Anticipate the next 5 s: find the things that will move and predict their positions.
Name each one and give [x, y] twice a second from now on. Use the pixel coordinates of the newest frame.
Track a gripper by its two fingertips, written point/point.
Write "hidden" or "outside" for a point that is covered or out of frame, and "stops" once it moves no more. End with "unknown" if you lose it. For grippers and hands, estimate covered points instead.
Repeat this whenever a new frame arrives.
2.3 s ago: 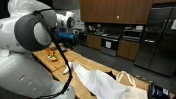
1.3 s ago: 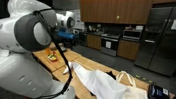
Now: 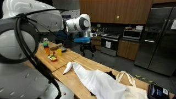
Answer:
gripper: [93, 57]/[84, 56] [100, 64]/[92, 63] [101, 66]/[94, 64] [95, 65]/[90, 62] [91, 66]/[88, 63] [87, 66]/[86, 62] [86, 66]/[85, 63] [87, 68]/[85, 65] [90, 71]/[88, 67] [92, 73]/[92, 69] [94, 73]/[93, 69]

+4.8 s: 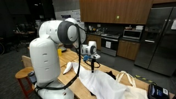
white cloth: [98, 82] [98, 82] [98, 82] [98, 82] [94, 79] [85, 74] [83, 73] [82, 74] stops
black garment: [103, 82] [103, 82] [103, 82] [102, 81] [95, 74] [89, 70] [87, 69] stops
gripper: [93, 73]/[93, 69] [94, 73]/[94, 71] [94, 74]/[94, 73] [93, 72]/[93, 72] [86, 62]/[86, 62] [80, 54]/[80, 54] [77, 54]/[77, 54] [76, 55]/[75, 55] [77, 54]/[75, 54] [76, 50]/[73, 49] [72, 54]/[68, 54]

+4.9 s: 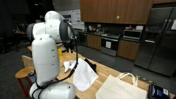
gripper: [72, 53]/[68, 53] [73, 61]/[69, 61] [73, 64]/[70, 64] [76, 66]/[70, 66] [83, 68]/[76, 68] [85, 69]/[78, 69] [85, 67]/[79, 68] [81, 60]/[75, 62] [80, 61]/[74, 63] [81, 61]/[75, 63] [85, 59]/[79, 63]

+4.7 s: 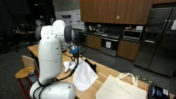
white cloth: [82, 74] [82, 74] [82, 74] [82, 74] [82, 74] [82, 74] [82, 74] [82, 75] [82, 75] [79, 72] [76, 68]
gripper: [82, 60]/[76, 63] [86, 59]/[80, 63] [88, 63]/[82, 65] [88, 65]/[82, 66] [87, 67]/[81, 67] [90, 67]/[84, 68] [91, 67]/[84, 68] [89, 69]/[86, 70] [87, 69]/[87, 69] [86, 68]/[86, 68] [78, 60]/[78, 60]

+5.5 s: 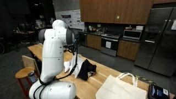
gripper: [74, 55]/[74, 55] [75, 56]/[75, 56] [77, 56]/[75, 57] [79, 54]/[76, 56] [80, 49]/[75, 51] [78, 53]/[74, 54] [77, 57]/[74, 57] [77, 59]/[72, 61] [77, 62]/[72, 64] [77, 63]/[72, 64] [78, 68]/[73, 66]

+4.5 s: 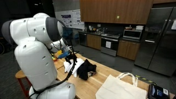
gripper: [77, 62]/[72, 64] [78, 67]/[73, 66] [78, 69]/[73, 67] [78, 69]/[73, 67] [78, 69]/[73, 67] [78, 69]/[73, 67] [80, 67]/[75, 64] [83, 64]/[79, 60] [80, 63]/[78, 58] [74, 71]/[73, 66] [72, 71]/[69, 68]

